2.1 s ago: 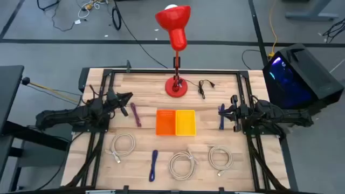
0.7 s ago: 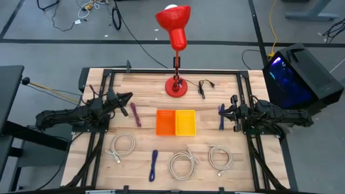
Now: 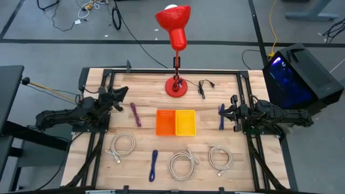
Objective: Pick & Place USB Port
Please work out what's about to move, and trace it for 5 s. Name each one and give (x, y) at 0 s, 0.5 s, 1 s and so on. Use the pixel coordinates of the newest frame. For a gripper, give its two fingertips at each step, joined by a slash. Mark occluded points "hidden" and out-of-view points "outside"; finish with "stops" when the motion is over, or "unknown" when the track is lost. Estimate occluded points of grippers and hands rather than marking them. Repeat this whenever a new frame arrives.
robot's left gripper: (128, 87)/(129, 88) (121, 80)/(122, 81) (116, 76)/(115, 76) (127, 60)/(127, 61) (153, 46)/(154, 47) (153, 46)/(154, 46) (154, 47)/(155, 48) (160, 57)/(161, 58) (169, 79)/(170, 80) stops
robot's right gripper: (219, 114)/(218, 113) (232, 99)/(232, 98) (231, 84)/(231, 84) (238, 77)/(237, 77) (233, 55)/(234, 54) (239, 51)/(241, 51) (235, 52)/(237, 51) (224, 60)/(225, 60) (212, 85)/(213, 85) (220, 92)/(221, 92) (216, 107)/(216, 107)

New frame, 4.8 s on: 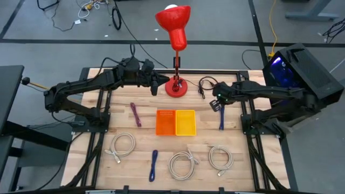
blue bundled cable: (222, 116) (222, 116) (222, 116) (222, 116) (222, 116) (222, 117) (222, 116) (215, 109) (209, 103) (201, 98) (190, 103)
robot's left gripper: (169, 79)/(170, 80) (169, 79)/(170, 80) (169, 79)/(170, 81) (170, 79)/(170, 80) (170, 79)/(170, 80) (170, 79)/(170, 80) (170, 79)/(171, 80) (170, 79)/(171, 80) (170, 79)/(171, 80) (168, 73)/(169, 74) (164, 64)/(165, 65)
robot's right gripper: (219, 101)/(219, 100) (228, 113)/(228, 113) (226, 115)/(227, 114) (222, 119)/(228, 118) (220, 118)/(224, 117) (220, 119)/(224, 118) (220, 118)/(224, 118) (219, 119)/(220, 119) (211, 111)/(211, 110) (203, 104)/(203, 103) (195, 111)/(196, 111)

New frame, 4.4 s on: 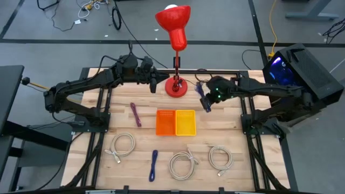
blue bundled cable: (204, 97) (192, 102) (181, 107) (170, 111) (166, 117) (164, 120) stops
robot's left gripper: (169, 75)/(170, 76) (165, 66)/(166, 67) (163, 60)/(163, 61) (164, 64)/(165, 65) (164, 64)/(165, 65) (165, 62)/(165, 63) (165, 62)/(165, 63) (165, 63)/(165, 64) (166, 65)/(166, 66) (167, 69)/(167, 70) (149, 94)/(150, 95)
robot's right gripper: (203, 101)/(204, 100) (196, 109)/(197, 109) (183, 115)/(183, 114) (169, 115)/(170, 115) (165, 122)/(165, 121) (166, 123)/(166, 123) (165, 122)/(166, 121) (164, 122)/(167, 120) (159, 119)/(161, 116) (166, 100)/(168, 98) (184, 90)/(187, 87)

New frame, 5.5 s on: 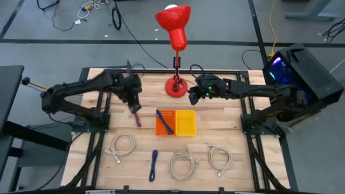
purple bundled cable: (136, 115) (136, 115) (136, 115) (136, 115) (135, 115) (135, 115) (143, 113) (150, 110) (153, 107) (161, 111) (166, 113)
robot's left gripper: (136, 104)/(137, 106) (129, 117)/(133, 120) (131, 111)/(136, 112) (134, 119)/(139, 117) (133, 118)/(138, 117) (134, 119)/(135, 119) (147, 115)/(147, 115) (153, 106)/(153, 106) (154, 109)/(155, 109) (162, 114)/(162, 114) (168, 117)/(169, 117)

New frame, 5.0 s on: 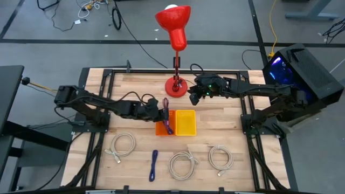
purple bundled cable: (166, 113) (170, 118) (172, 120) stops
robot's left gripper: (168, 117)/(169, 117) (168, 118)/(170, 118) (167, 119)/(170, 119) (169, 112)/(171, 113) (160, 97)/(161, 98) (161, 105)/(162, 107) (161, 113)/(161, 115) stops
robot's right gripper: (188, 91)/(190, 89) (188, 91)/(190, 89) (188, 91)/(190, 89) (189, 93)/(191, 91) (188, 117)/(190, 114) (197, 138)/(199, 136) (205, 158)/(208, 156) (214, 165)/(217, 162) (211, 169)/(216, 164) (209, 168)/(213, 165) (209, 167)/(209, 167)

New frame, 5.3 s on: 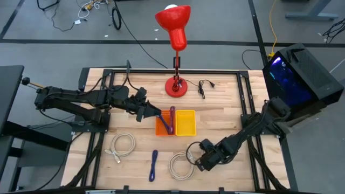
white coiled cable: (211, 154) (200, 129) (186, 119) (183, 118) (182, 118) (182, 118) (183, 120) (180, 122) stops
robot's right gripper: (204, 160)/(205, 160) (194, 136)/(195, 136) (178, 122)/(178, 122) (174, 126)/(174, 126) (174, 118)/(174, 118) (175, 122)/(175, 122) (179, 124)/(179, 124) (178, 125)/(181, 123) (176, 125)/(179, 123) (181, 145)/(184, 143) (193, 153)/(196, 151)

